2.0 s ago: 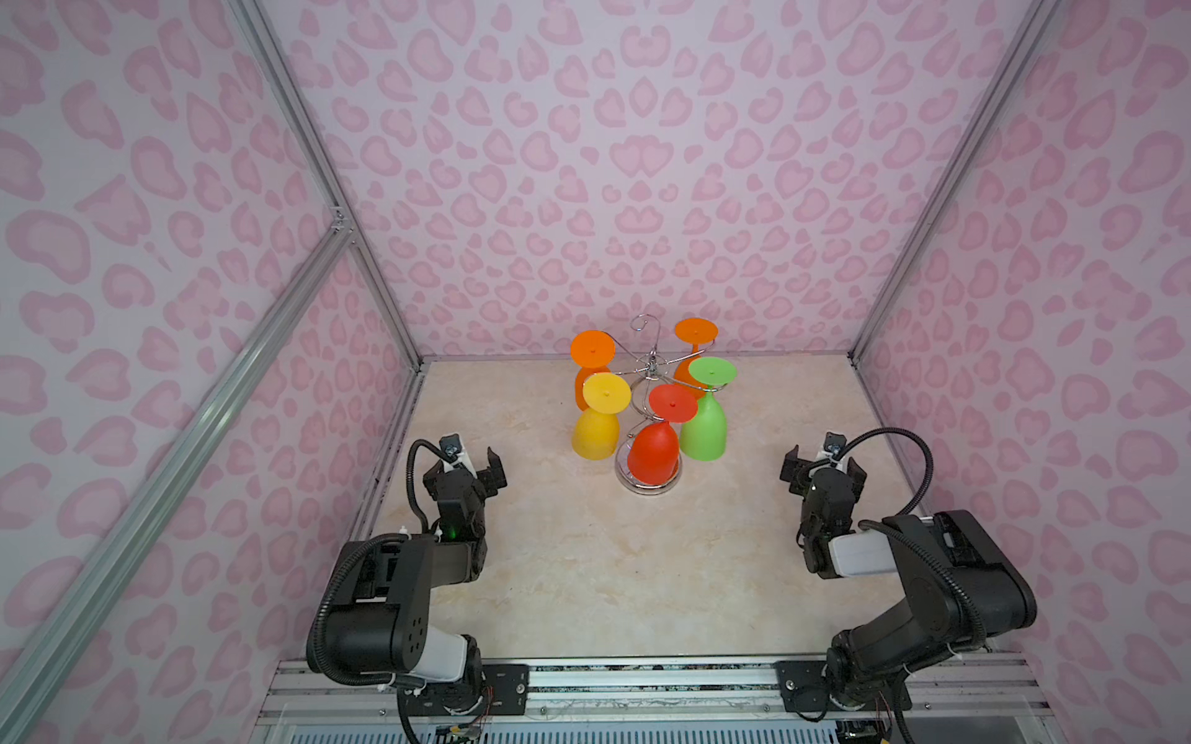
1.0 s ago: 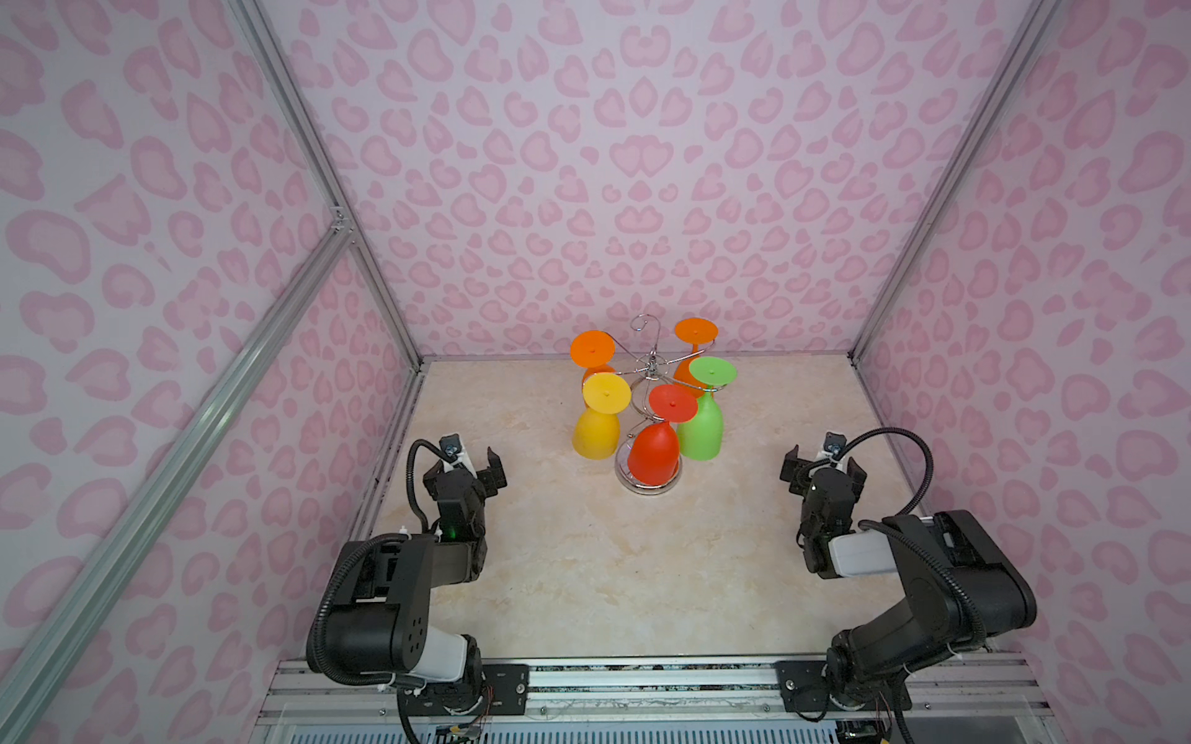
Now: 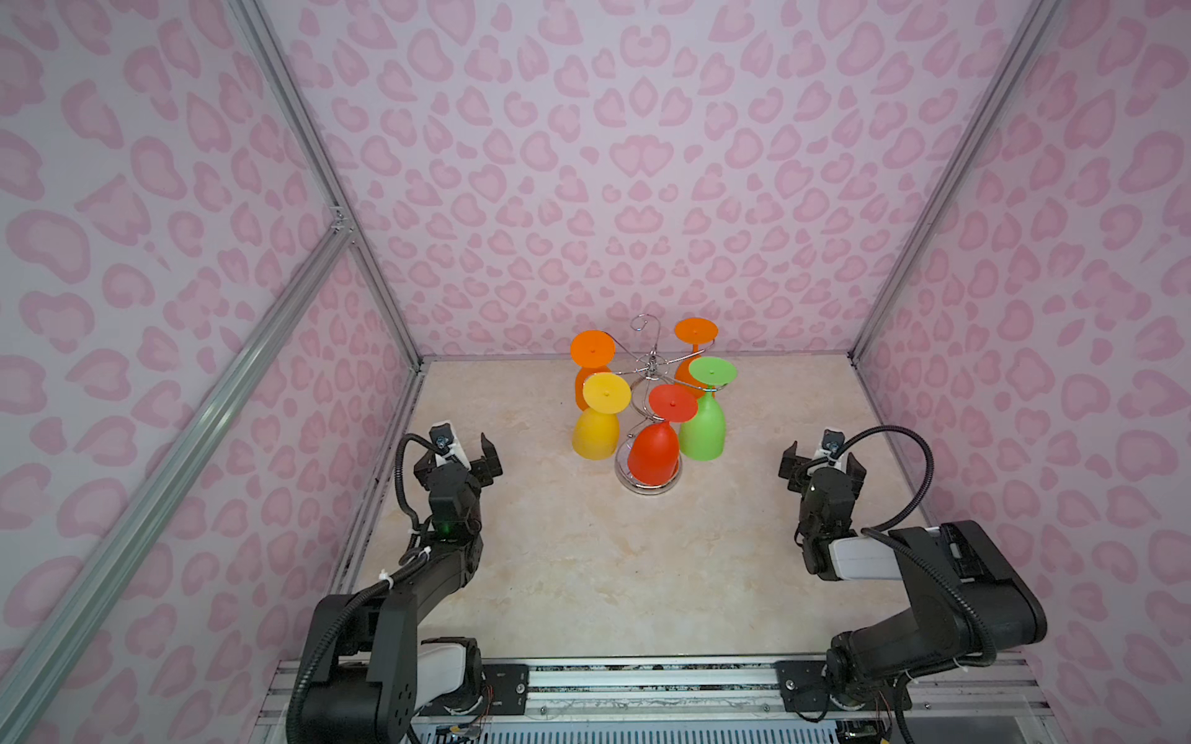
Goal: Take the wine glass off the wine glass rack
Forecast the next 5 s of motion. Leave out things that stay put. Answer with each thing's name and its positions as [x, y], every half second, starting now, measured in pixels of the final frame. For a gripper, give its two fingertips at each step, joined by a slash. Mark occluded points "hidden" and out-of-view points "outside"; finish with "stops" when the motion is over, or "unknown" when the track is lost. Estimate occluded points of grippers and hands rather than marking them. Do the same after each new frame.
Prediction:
robot's left gripper: [435, 448]/[484, 436] [437, 420]/[490, 410] [462, 418]/[515, 413] stops
robot's right gripper: [797, 444]/[847, 456] [817, 394]/[871, 412] [804, 351]/[826, 369] [740, 314]/[742, 332] [715, 320]/[723, 337] [706, 316]/[714, 330] [706, 318]/[711, 328] [704, 321]/[708, 328] [704, 320]/[707, 324] [707, 317]/[707, 317] [711, 314]/[711, 314]

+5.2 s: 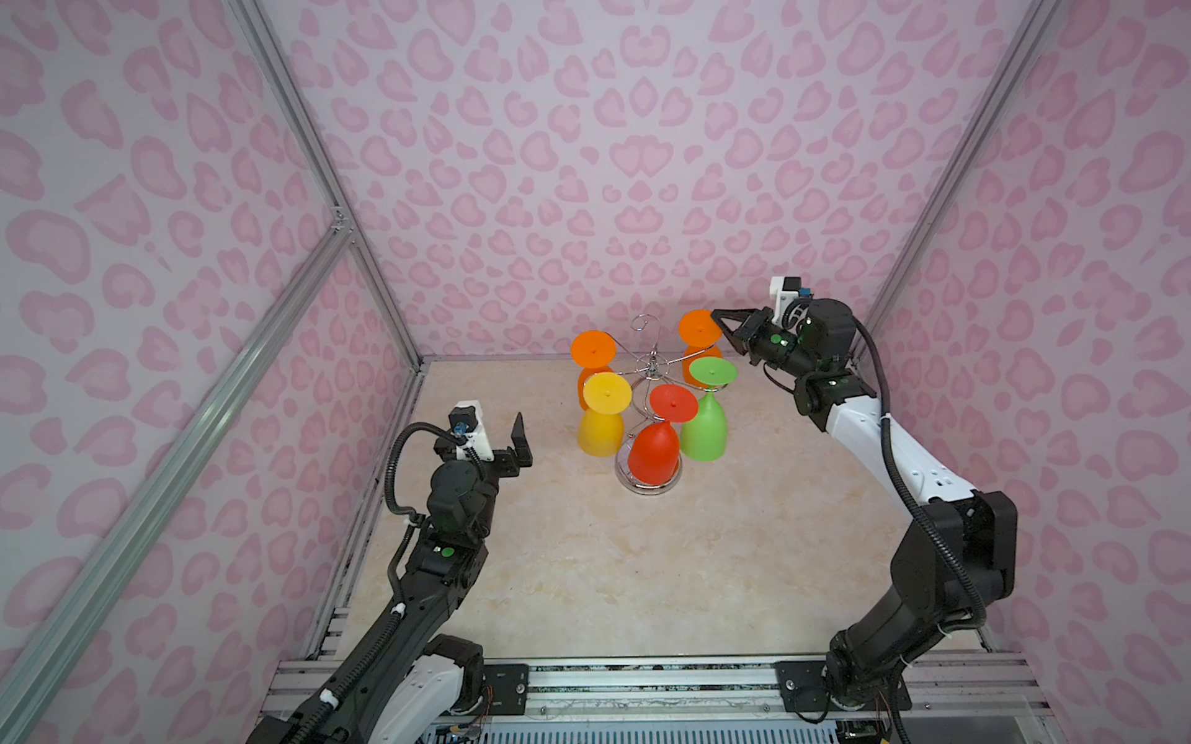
orange wine glass: [700, 352] [705, 356] [696, 354] [685, 349] [688, 332] [735, 298] [752, 276] [698, 292] [665, 310] [649, 315] [641, 323]
robot's left gripper: [466, 418]/[520, 416] [466, 418]/[520, 416] [466, 418]/[519, 416] [466, 419]/[519, 416] [465, 420]/[519, 417] [468, 411]/[522, 410] [467, 369]/[524, 376] [584, 314]/[604, 343] [608, 310]/[610, 339] [612, 330]/[612, 341] [605, 340]/[605, 342]
robot's right gripper: [714, 313]/[714, 313] [723, 315]/[723, 315] [715, 319]/[715, 319] [700, 309]/[700, 309] [697, 292]/[697, 293] [761, 263]/[761, 263] [834, 236]/[834, 236] [760, 274]/[759, 274] [732, 285]/[731, 285] [726, 284]/[725, 284] [743, 288]/[723, 289]

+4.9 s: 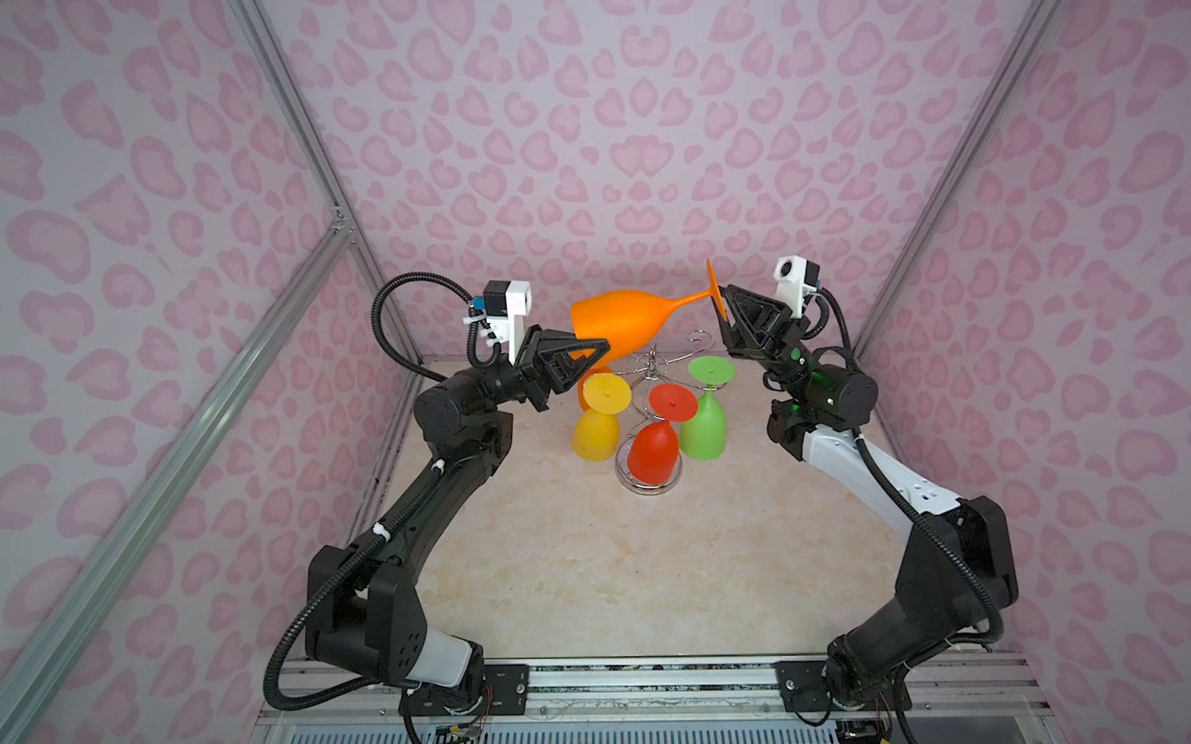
orange wine glass: [638, 318] [653, 342] [670, 448] [663, 513] [648, 536] [646, 540] stops
robot's left gripper: [607, 343]/[607, 345] [620, 371]/[620, 374] [645, 469]/[646, 472] [657, 538]/[658, 541] [657, 556]/[657, 558] [655, 561]/[655, 564] [652, 553]/[656, 572] [638, 498]/[652, 541] [553, 408]/[610, 454] [497, 384]/[566, 405] [496, 385]/[565, 405]
robot's right gripper: [729, 288]/[718, 289] [777, 295]/[781, 299] [812, 369]/[833, 380] [810, 374]/[831, 384] [811, 377]/[830, 387] [814, 376]/[833, 386] [815, 377]/[834, 387] [805, 378]/[823, 389] [753, 369]/[766, 377] [725, 363]/[737, 371] [721, 357]/[729, 363]

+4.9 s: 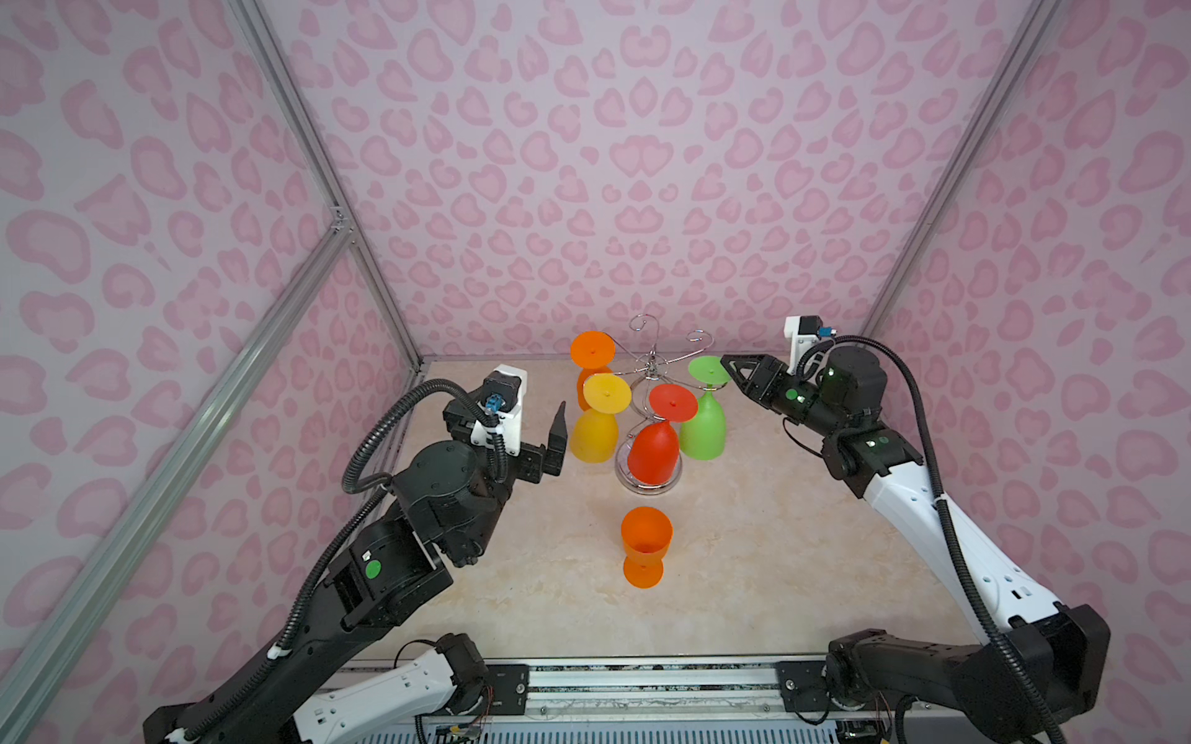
green wine glass: [705, 413] [700, 404] [715, 392] [716, 390] [717, 392] [699, 394] [696, 384] [701, 386] [703, 389] stops
robot's right gripper: [723, 359]/[732, 365] [722, 357]/[724, 359] [725, 352]/[725, 352] [732, 348]/[732, 348] [739, 350]/[740, 350] [715, 353]/[715, 353] [700, 344]/[700, 344] [711, 344]/[711, 345] [717, 345]/[717, 346] [710, 345]/[710, 345] [701, 354]/[701, 354]

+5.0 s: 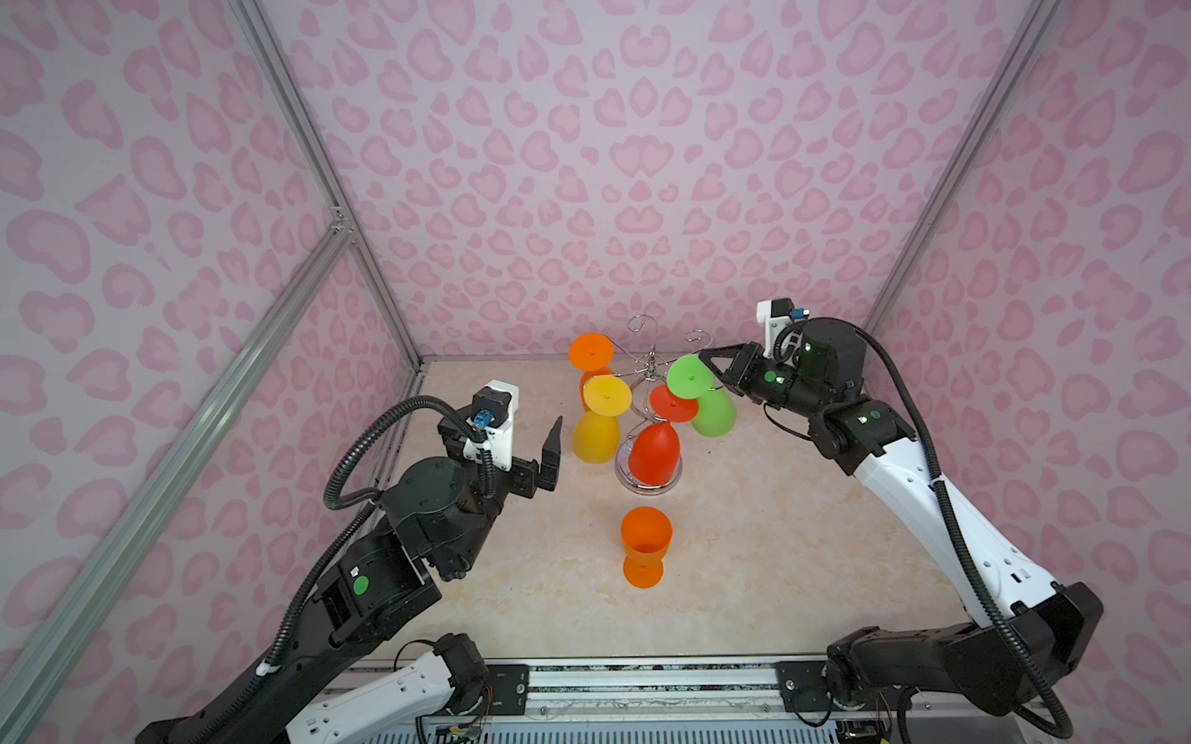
green wine glass: [703, 398] [702, 396] [703, 389] [709, 380] [737, 370] [810, 362] [767, 319] [709, 306] [677, 327] [668, 338] [651, 339]
robot's left gripper: [491, 397]/[560, 418] [494, 397]/[562, 419] [494, 398]/[562, 419] [494, 398]/[562, 420] [496, 399]/[564, 421] [535, 404]/[596, 431] [610, 377]/[649, 420] [630, 339]/[645, 378] [637, 339]/[646, 373] [640, 356]/[641, 362] [628, 363]/[628, 365]
robot's right gripper: [701, 354]/[701, 355] [697, 349]/[697, 349] [701, 345]/[702, 346] [703, 336]/[704, 336] [729, 329]/[729, 329] [834, 332]/[834, 333] [864, 272]/[864, 272] [787, 275]/[786, 275] [755, 292]/[754, 292] [751, 296]/[750, 296] [797, 300]/[776, 305]

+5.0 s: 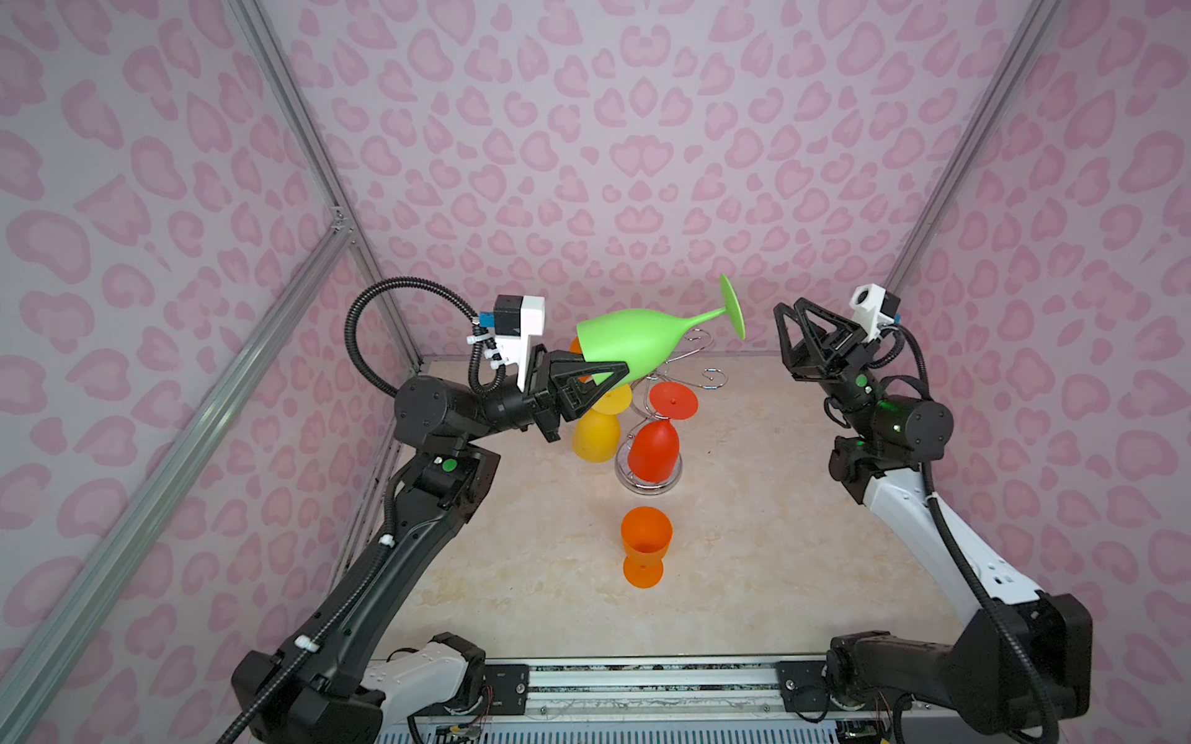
green wine glass: [649, 339] [621, 408] [690, 476] [712, 506] [714, 518] [709, 525] [703, 530] stops
robot's left gripper: [626, 365]/[626, 367] [603, 439]/[604, 442] [670, 496]/[671, 499] [702, 531]/[703, 533] [720, 537]/[721, 540] [720, 544]/[720, 546] [712, 551]/[713, 553] [707, 547]/[711, 563] [713, 518]/[724, 562] [714, 456]/[736, 510] [558, 385]/[613, 423]
robot's right gripper: [798, 301]/[779, 306] [803, 357]/[817, 365] [841, 404]/[859, 417] [846, 411]/[861, 425] [842, 408]/[855, 421] [844, 409]/[858, 423] [846, 409]/[859, 423] [847, 410]/[860, 423] [846, 410]/[859, 423] [835, 402]/[846, 414] [745, 385]/[753, 392]

